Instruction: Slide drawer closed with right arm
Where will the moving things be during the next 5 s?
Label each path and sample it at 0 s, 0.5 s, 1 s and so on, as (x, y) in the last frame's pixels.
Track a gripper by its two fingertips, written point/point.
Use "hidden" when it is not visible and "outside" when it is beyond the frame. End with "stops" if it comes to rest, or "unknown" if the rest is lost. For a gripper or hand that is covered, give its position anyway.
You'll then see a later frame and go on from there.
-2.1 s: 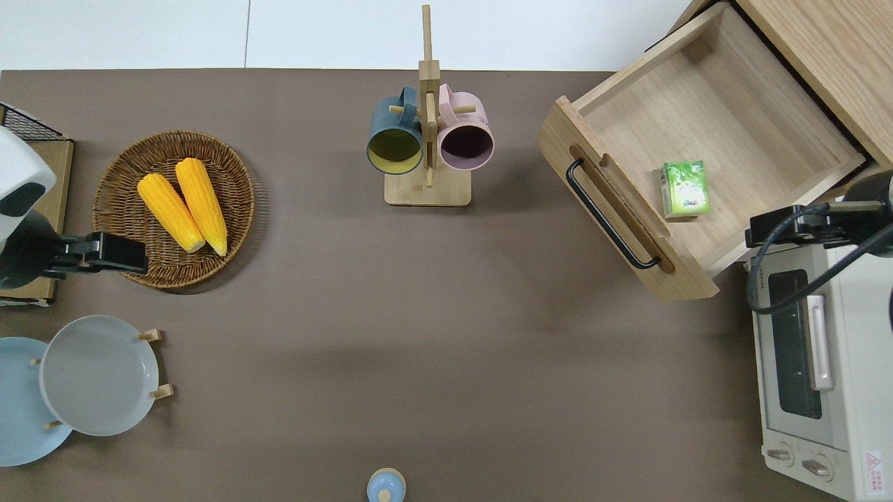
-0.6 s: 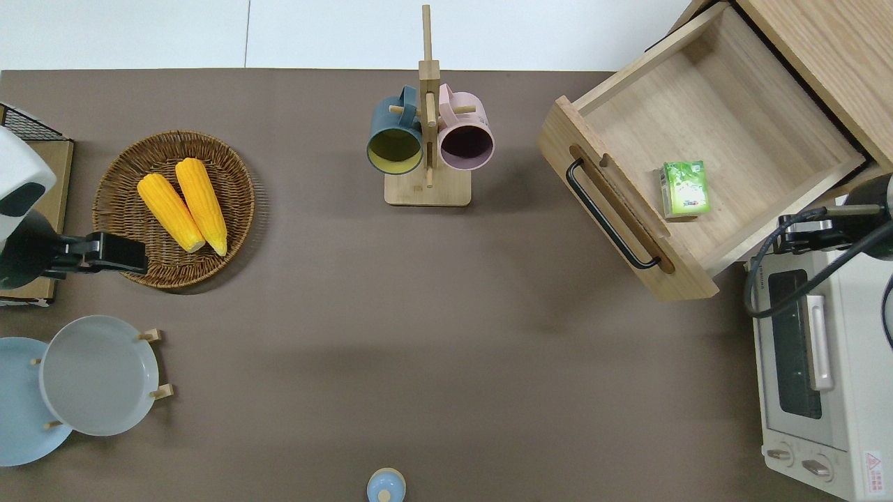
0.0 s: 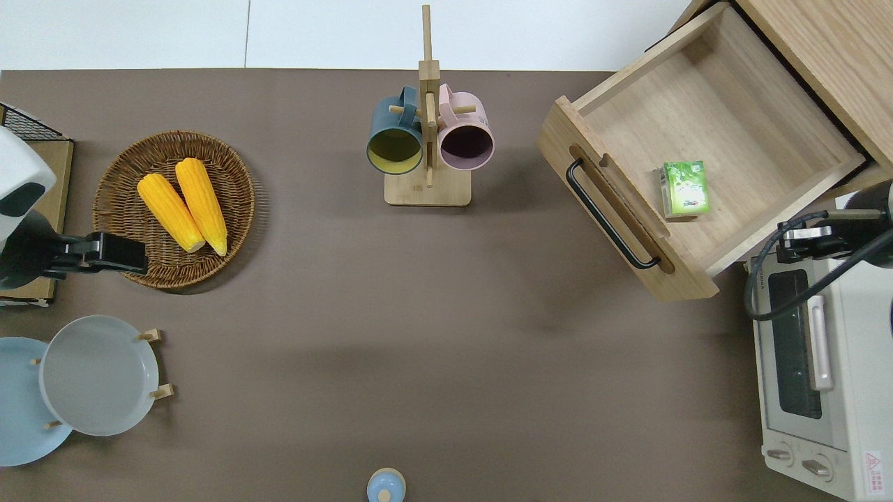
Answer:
wooden drawer with black handle: (698, 153) (698, 153) (698, 153) (698, 153) (698, 153) (698, 153) (698, 153) (698, 153) (699, 152) (707, 147) (725, 134)
robot's right gripper: (782, 254)/(781, 254) (791, 271)/(790, 271) (725, 281)/(724, 281) (636, 273)/(635, 272) (589, 263)/(589, 263) (563, 255)/(563, 254) (557, 251)/(556, 251) (561, 234)/(561, 234) (557, 231)/(557, 231) (566, 220)/(565, 219) (584, 194)/(584, 193)

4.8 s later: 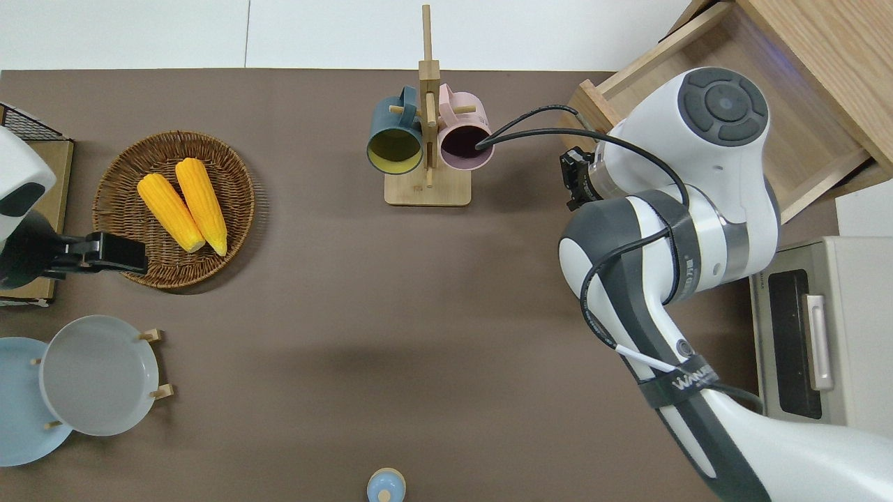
wooden drawer with black handle: (717, 139) (736, 127) (754, 115) (773, 102) (784, 93) (792, 86) (796, 81) stops
robot's right gripper: (575, 204)/(575, 203) (601, 183)/(601, 182) (630, 173)/(630, 173) (671, 163)/(671, 163) (696, 162)/(696, 161) (717, 156)/(717, 156) (726, 153)/(725, 152) (730, 154)/(729, 153) (729, 154)/(729, 153) (712, 154)/(712, 154) (656, 174)/(655, 174)

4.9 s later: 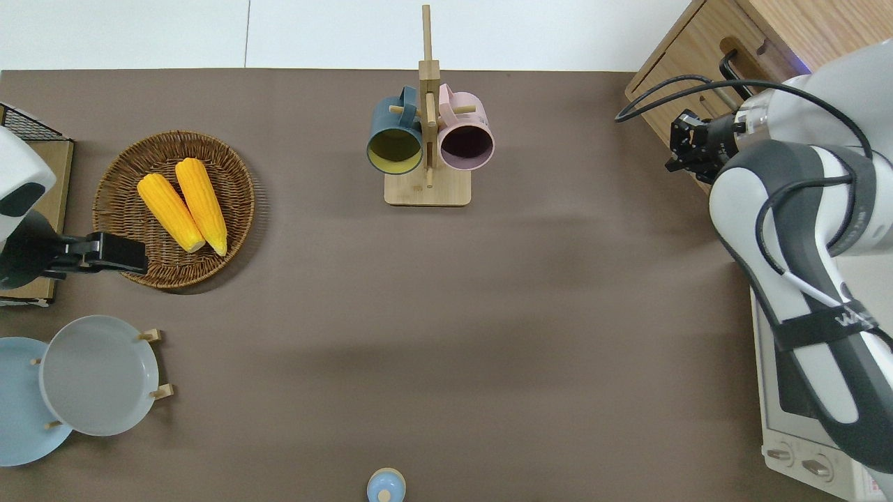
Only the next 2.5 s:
robot's right gripper: (665, 166)/(665, 166) (641, 199)/(641, 199) (670, 237)/(669, 237) (739, 252)/(738, 252) (772, 254)/(771, 254) (795, 252)/(760, 255)

